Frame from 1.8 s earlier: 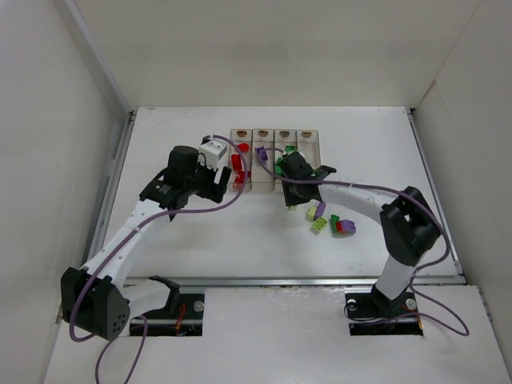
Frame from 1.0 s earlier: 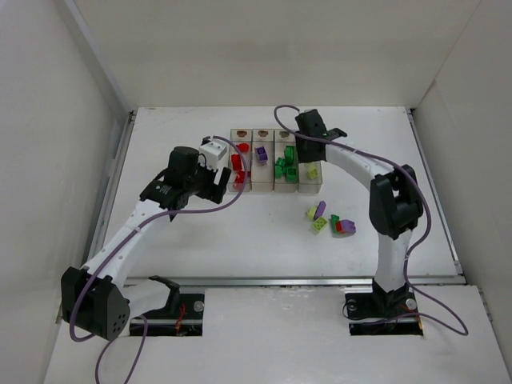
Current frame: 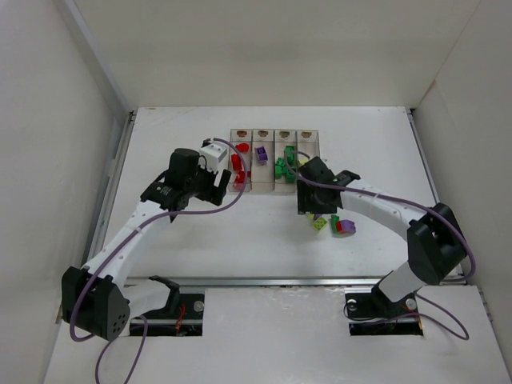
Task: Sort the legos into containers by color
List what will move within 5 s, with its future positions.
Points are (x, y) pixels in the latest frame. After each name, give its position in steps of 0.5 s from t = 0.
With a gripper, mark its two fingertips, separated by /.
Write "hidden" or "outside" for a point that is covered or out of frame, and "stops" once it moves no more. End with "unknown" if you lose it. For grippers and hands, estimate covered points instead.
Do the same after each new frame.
large lime brick: (319, 225) (319, 225) (319, 228) (318, 230) (318, 232) (303, 211) (308, 157) (310, 169) hidden hidden hidden
robot's right gripper: (302, 212)/(321, 212) (307, 224)/(321, 226) (313, 226)/(329, 228) (312, 224)/(327, 223) (313, 228)/(322, 227) (292, 195)/(301, 193) (307, 150)/(316, 149) (310, 153)/(330, 152) (303, 199)/(313, 199) (306, 207)/(317, 207) (306, 215)/(314, 215)

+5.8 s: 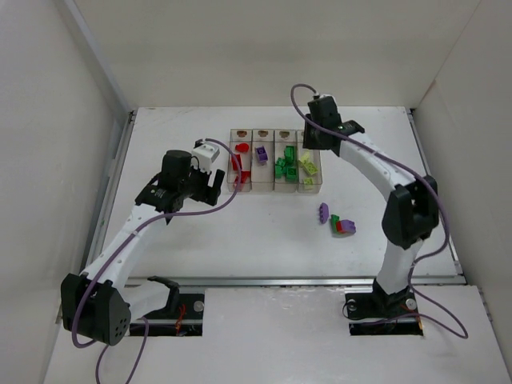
long rounded purple brick: (323, 213) (323, 213) (324, 213) (323, 214) (305, 201) (279, 182) (263, 171) stops
chunky purple brick: (348, 227) (348, 227) (348, 227) (348, 227) (348, 227) (348, 227) (348, 227) (348, 227) (348, 227) (343, 223) (341, 216)
robot's left gripper: (197, 181)/(220, 191) (196, 180)/(219, 190) (196, 182)/(219, 192) (196, 183)/(219, 193) (196, 182)/(219, 193) (193, 182)/(216, 192) (191, 181)/(216, 192) (181, 183)/(210, 189) (183, 181)/(212, 189) stops
robot's right gripper: (304, 145)/(311, 145) (298, 162)/(319, 161) (316, 185)/(340, 186) (321, 209)/(330, 209) (290, 196)/(295, 195) (256, 142)/(261, 142) (251, 155)/(276, 153) (339, 186)/(366, 198) (343, 206)/(361, 227) (336, 212)/(349, 232) (338, 217)/(343, 226)

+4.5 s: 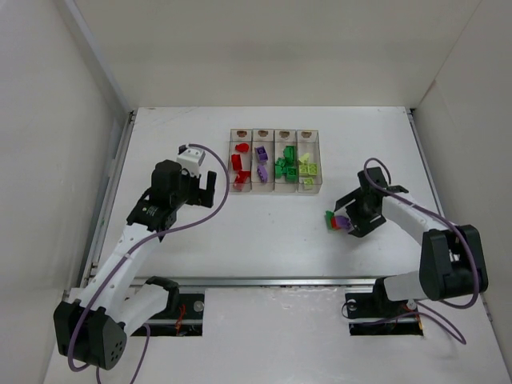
chunky purple brick: (343, 222) (341, 217) (333, 177) (317, 126) (303, 120) (298, 124) (295, 124) (292, 123) (286, 124) (280, 125) (279, 123)
small red brick: (334, 222) (335, 220) (328, 181) (310, 129) (295, 121) (289, 122) (287, 121) (284, 124) (279, 129) (275, 134) (265, 158)
flat green brick: (330, 220) (328, 218) (321, 179) (302, 126) (287, 118) (282, 120) (279, 118) (278, 118) hidden hidden hidden
robot's left gripper: (185, 181)/(214, 190) (186, 182)/(215, 191) (176, 154)/(207, 169) (235, 115)/(251, 148) (272, 112)/(283, 134) (274, 114)/(287, 136) (275, 117)/(287, 135) (282, 129)/(284, 133) (258, 106)/(278, 136) (262, 123)/(272, 138) (263, 144)/(271, 146)
robot's right gripper: (336, 212)/(349, 232) (338, 217)/(343, 226) (325, 161)/(333, 168) (315, 112)/(322, 120) (288, 113)/(292, 123) (289, 116)/(292, 126) (289, 115)/(291, 125) (289, 113)/(291, 123) (283, 117)/(287, 126) (279, 121)/(287, 123) (274, 124)/(283, 125)

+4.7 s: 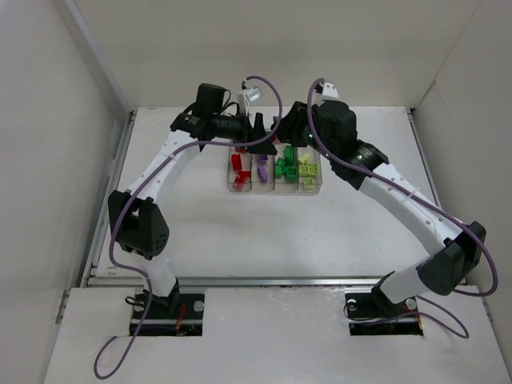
chunky purple brick: (278, 125) (281, 121) (295, 147) (296, 157) (290, 157) (273, 160) (266, 165) hidden hidden hidden hidden
small red brick: (273, 137) (259, 173) (257, 182) (256, 183) (256, 183) (256, 183) (256, 183) (256, 183) (256, 183) (257, 179) (261, 168)
flat green brick: hidden (262, 173) (257, 176) (256, 177) (256, 177) (256, 177) (256, 177) (256, 177) (256, 177) (258, 173) (262, 161)
robot's left gripper: (266, 146)/(276, 151) (263, 144)/(271, 146) (251, 144)/(262, 150) (242, 152)/(254, 159) (239, 154)/(252, 161) (233, 156)/(249, 164) (231, 156)/(247, 165) (227, 162)/(243, 171) stops
robot's right gripper: (273, 124)/(283, 125) (274, 124)/(284, 125) (289, 137)/(298, 139) (290, 155)/(299, 156) (289, 156)/(297, 157) (257, 142)/(272, 142) (258, 154)/(266, 153) (256, 178)/(262, 178) (259, 179)/(265, 179) (261, 182)/(261, 182) (266, 173)/(266, 173)

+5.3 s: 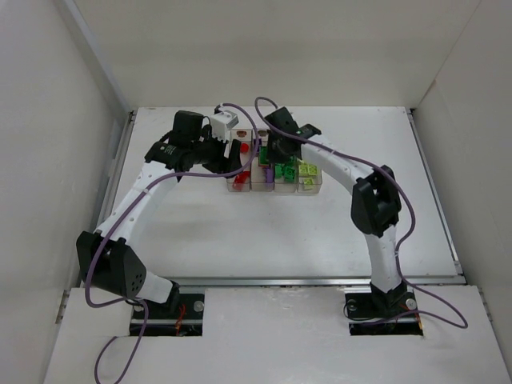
small red brick: (262, 162) (256, 139) (241, 121) (243, 126) (243, 125) (241, 128) (243, 139) (243, 147) hidden hidden (242, 175)
flat green brick: (264, 155) (261, 133) (248, 115) (250, 119) (250, 118) (250, 123) (267, 130) (289, 136) (292, 160) (289, 164) (289, 164)
robot's left gripper: (226, 160)/(243, 170) (208, 138)/(227, 163) (245, 128)/(255, 145) (238, 122)/(247, 132) (240, 126)/(248, 139) (242, 125)/(246, 131) (236, 131)/(239, 138) (231, 132)/(237, 140) (234, 149)/(241, 157) (233, 159)/(240, 164) (226, 145)/(249, 159)
robot's right gripper: (270, 161)/(270, 161) (270, 127)/(270, 127) (251, 124)/(251, 124) (252, 130)/(252, 130) (252, 128)/(252, 128) (248, 133)/(248, 133) (271, 138)/(271, 138) (292, 142)/(292, 142) (290, 151)/(308, 155) (296, 137)/(316, 140) (300, 136)/(321, 139)

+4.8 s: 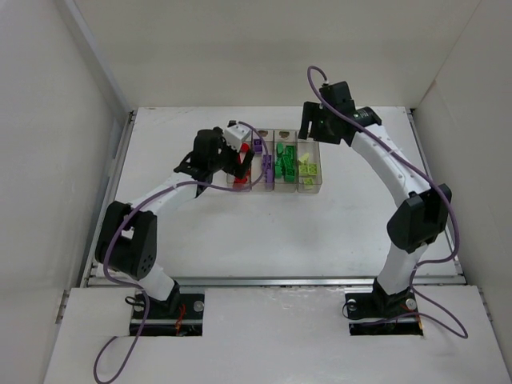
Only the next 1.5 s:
robot's left gripper: (229, 149)/(250, 164) (170, 126)/(202, 126) (125, 186)/(153, 172) (128, 191)/(155, 176)
robot's right gripper: (300, 136)/(320, 139) (345, 123)/(370, 135) (423, 124)/(446, 147) (423, 128)/(447, 152)

